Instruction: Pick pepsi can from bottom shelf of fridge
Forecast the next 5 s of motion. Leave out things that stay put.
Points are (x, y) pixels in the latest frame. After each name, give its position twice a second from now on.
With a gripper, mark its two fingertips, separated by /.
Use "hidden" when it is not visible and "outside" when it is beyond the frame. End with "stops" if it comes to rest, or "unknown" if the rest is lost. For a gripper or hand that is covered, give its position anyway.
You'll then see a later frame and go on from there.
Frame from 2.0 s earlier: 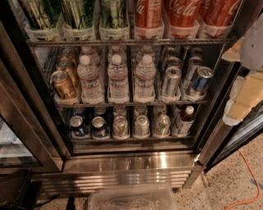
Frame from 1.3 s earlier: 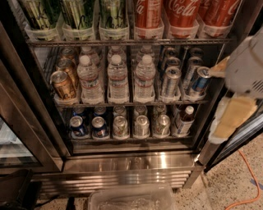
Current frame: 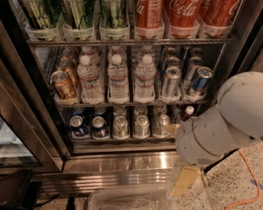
robot gripper: (163, 128)/(170, 198) (156, 133)/(163, 203) (141, 144)/(146, 207) (121, 157)/(125, 208) (116, 155)/(114, 208) (115, 155)/(112, 208) (112, 152)/(106, 204) (108, 146)/(98, 196) (104, 141)/(90, 187) (103, 141)/(85, 185) (102, 141)/(80, 183)

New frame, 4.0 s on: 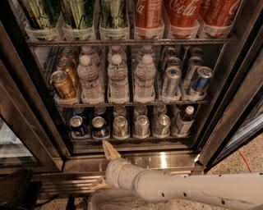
robot gripper: (104, 141)/(90, 187) (103, 141)/(85, 185) (102, 141)/(80, 183) (103, 141)/(75, 179) (108, 138)/(76, 169) (113, 137)/(82, 158) (112, 135)/(88, 148) (111, 132)/(87, 145) (110, 129)/(86, 141) (110, 128)/(87, 139) (109, 127)/(88, 137)

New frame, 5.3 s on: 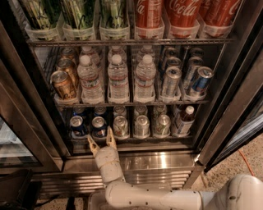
blue Pepsi can: (100, 127) (99, 127) (99, 127) (99, 127) (99, 127) (99, 126) (99, 126) (98, 127) (95, 128) (102, 133) (110, 137)
blue Pepsi can: (101, 116) (101, 116) (101, 116) (101, 116) (101, 116) (101, 116) (101, 116) (101, 117) (101, 120) (101, 123) (100, 125)
robot gripper: (109, 127)/(89, 136) (108, 125)/(89, 133) (108, 123)/(89, 131) (109, 122)/(90, 129) (109, 121)/(90, 128) (108, 120)/(90, 128) (108, 120)/(90, 128) (107, 121)/(88, 128) (103, 122)/(84, 129) (110, 126)/(92, 136) (118, 129)/(100, 143)

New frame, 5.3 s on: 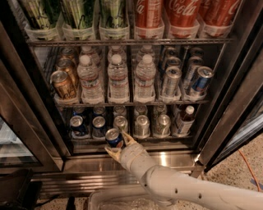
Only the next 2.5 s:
blue Pepsi can: (115, 139) (116, 141) (116, 142) (121, 143) (132, 142) (132, 144)
robot gripper: (122, 132)/(106, 148) (123, 133)/(107, 150) (123, 135)/(107, 153) (127, 135)/(112, 154) (138, 135)/(124, 154) (139, 135)/(125, 157)

